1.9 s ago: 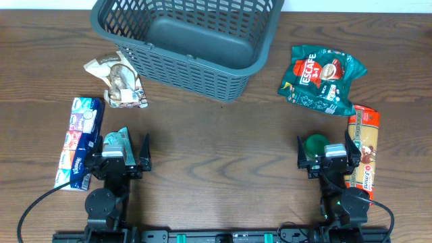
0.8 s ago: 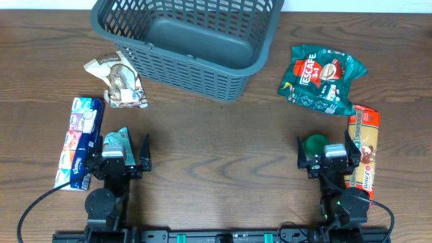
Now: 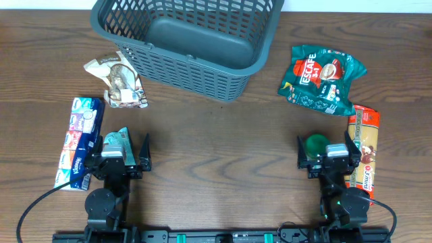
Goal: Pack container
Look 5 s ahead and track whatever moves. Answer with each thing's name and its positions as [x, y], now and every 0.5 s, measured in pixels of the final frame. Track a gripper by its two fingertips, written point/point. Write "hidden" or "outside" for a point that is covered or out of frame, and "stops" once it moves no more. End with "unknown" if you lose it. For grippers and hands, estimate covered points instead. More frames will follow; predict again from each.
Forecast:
left gripper: [99, 136]/[148, 134] [82, 117]/[140, 114] [140, 70]/[148, 72] [138, 74]/[144, 78] [135, 50]/[139, 58] [137, 35]/[139, 46] [142, 34]/[144, 46] [146, 36]/[149, 49] [152, 40]/[153, 52] [134, 32]/[134, 46] [106, 38]/[109, 51]
right gripper: [299, 137]/[347, 132] [304, 126]/[352, 124] [296, 100]/[304, 97] [310, 82]/[315, 78] [277, 99]/[276, 89] [249, 111]/[243, 97] [247, 111]/[241, 97] [246, 101]/[241, 88] [247, 101]/[242, 88] [240, 103]/[235, 89] [244, 70]/[240, 56]

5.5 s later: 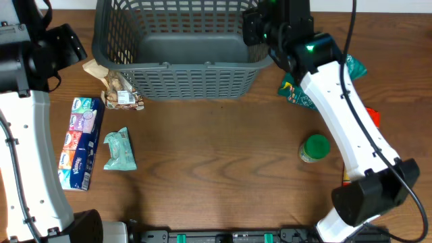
grey plastic basket: [186, 46] [187, 46] [190, 47] [197, 49] [201, 49] stops
left gripper: [79, 45]/[84, 55] [79, 45]/[85, 56] [80, 46]/[85, 57] [80, 46]/[85, 57] [80, 48]/[86, 59] [80, 49]/[86, 59] [86, 46]/[91, 58] [136, 69]/[136, 82] [139, 87]/[138, 101] [146, 88]/[145, 102] [154, 82]/[153, 96]
right gripper: [247, 38]/[246, 23] [250, 38]/[249, 23] [254, 39]/[254, 25] [259, 42]/[259, 27] [261, 43]/[262, 28] [263, 43]/[264, 28] [255, 36]/[254, 22] [301, 28]/[302, 14] [315, 40]/[317, 22] [319, 46]/[323, 27] [316, 47]/[320, 28]

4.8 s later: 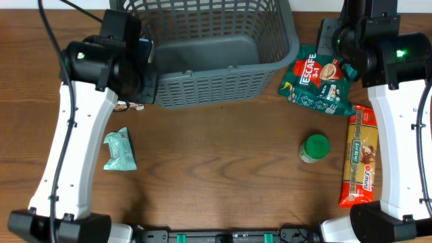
green Nescafe bag: [321, 79] [321, 79] [321, 79] [321, 79] [320, 79] [320, 79] [317, 75] [344, 43] [285, 15] [227, 20] [217, 35]
left gripper: [153, 82]/[151, 96] [157, 82]/[156, 96] [162, 81]/[160, 96] [144, 82]/[144, 97] [127, 83]/[128, 98] [109, 84]/[112, 99] [109, 84]/[112, 99] [109, 84]/[112, 99] [110, 86]/[112, 101] stops
right gripper: [319, 47]/[322, 28] [313, 46]/[317, 26] [307, 45]/[311, 24] [311, 58]/[319, 39] [316, 72]/[327, 53] [320, 85]/[335, 68] [320, 83]/[334, 68] [350, 54]/[360, 39] [312, 28]/[313, 13] [258, 28]/[255, 12] [237, 39]/[233, 20]

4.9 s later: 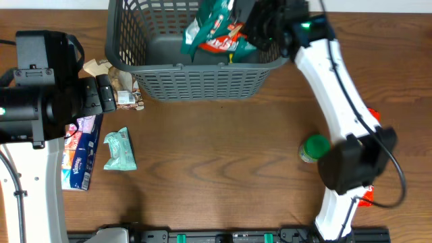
green Nescafe bag: [219, 31] [217, 42] [221, 48] [225, 53] stops
left gripper: [110, 88]/[113, 103] [108, 88]/[111, 103] [103, 89]/[106, 103] [97, 89]/[102, 104] [89, 88]/[100, 107] [80, 88]/[99, 110] [78, 84]/[101, 115] [74, 86]/[99, 120] [67, 93]/[94, 125] [73, 101]/[98, 127] [73, 103]/[95, 126]
right gripper: [240, 35]/[238, 18] [234, 41]/[228, 21] [238, 30]/[234, 12] [247, 20]/[244, 4] [285, 21]/[281, 3] [323, 21]/[318, 3] [335, 28]/[328, 5] [337, 32]/[329, 6] stops

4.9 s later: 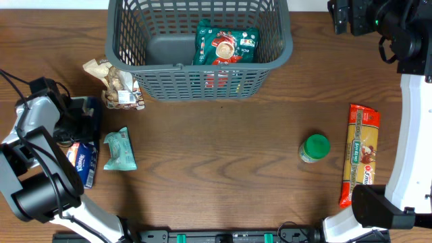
blue Kleenex tissue multipack: [82, 142] [65, 102] [82, 39] [155, 26] [191, 33] [189, 49] stops
left gripper: [74, 104]/[96, 127] [52, 66]/[76, 86] [74, 9]/[97, 25] [164, 4]/[172, 23] [206, 9]/[196, 42] [197, 13]/[195, 47] [139, 9]/[156, 49] [84, 35]/[110, 87] [99, 93]/[127, 136] [115, 108]/[140, 138] [118, 115]/[144, 141]

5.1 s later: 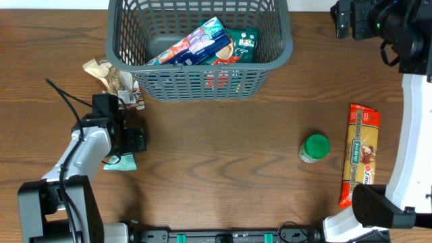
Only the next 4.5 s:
small light teal packet: [119, 150] [122, 151] [105, 103] [90, 63] hidden [167, 49] stops
left gripper: [119, 116]/[144, 142] [117, 130]/[137, 143] [98, 88]/[116, 103] [103, 38]/[118, 54] [151, 4]/[163, 15] [190, 18]/[173, 50] [183, 13]/[169, 52] [121, 34]/[119, 68] [73, 64]/[82, 87] [98, 78]/[104, 100]
right gripper: [339, 36]/[332, 10] [339, 37]/[332, 11] [339, 37]/[332, 11] [339, 38]/[332, 12] [339, 40]/[331, 14] [338, 43]/[331, 18] [339, 39]/[333, 13] [377, 49]/[374, 32] [389, 70]/[390, 57] [326, 90]/[332, 69]

